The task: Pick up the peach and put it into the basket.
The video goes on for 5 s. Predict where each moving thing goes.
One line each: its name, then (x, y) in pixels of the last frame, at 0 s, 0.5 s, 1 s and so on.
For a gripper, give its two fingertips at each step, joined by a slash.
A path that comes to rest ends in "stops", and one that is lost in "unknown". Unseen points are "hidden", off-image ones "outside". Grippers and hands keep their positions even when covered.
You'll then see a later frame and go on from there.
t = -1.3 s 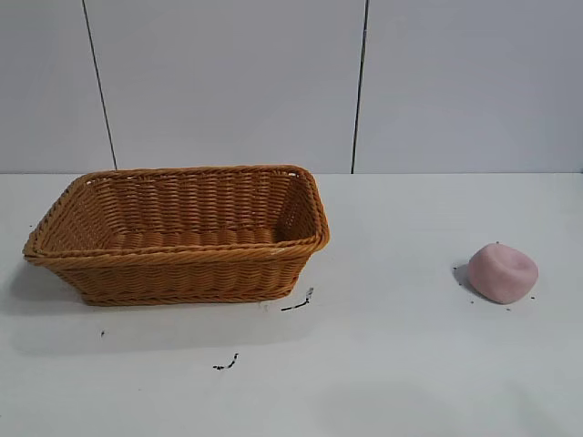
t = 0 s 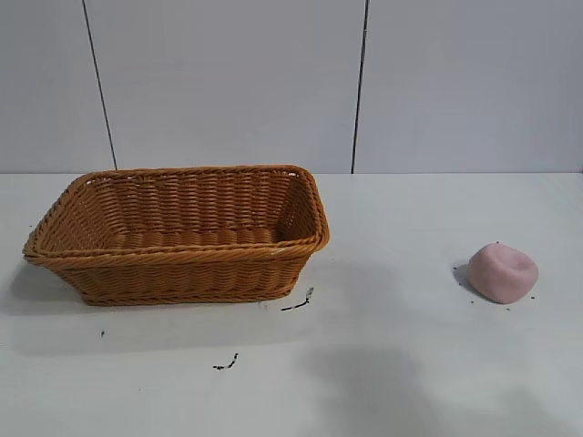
pink peach: (503, 273) (503, 273) (503, 273) (502, 221) (502, 170) (501, 118) (354, 137) (220, 168) (213, 222) (207, 234) (207, 234)
black robot gripper: outside outside (482, 237)/(575, 239) (486, 200)/(554, 199) (490, 164)/(533, 160) (494, 128)/(513, 121) (350, 149)/(364, 140) (218, 181)/(228, 169) (200, 220)/(244, 200) (241, 174)/(311, 159) (361, 140)/(431, 137)

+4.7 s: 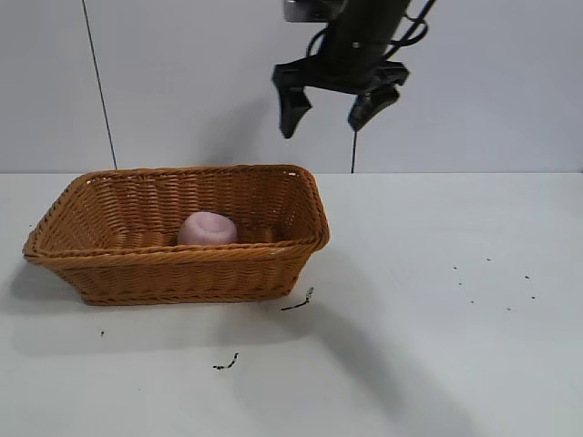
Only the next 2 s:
black robot gripper: (288, 137)/(355, 130) (418, 142)/(490, 142) (447, 105)/(527, 109) outside outside

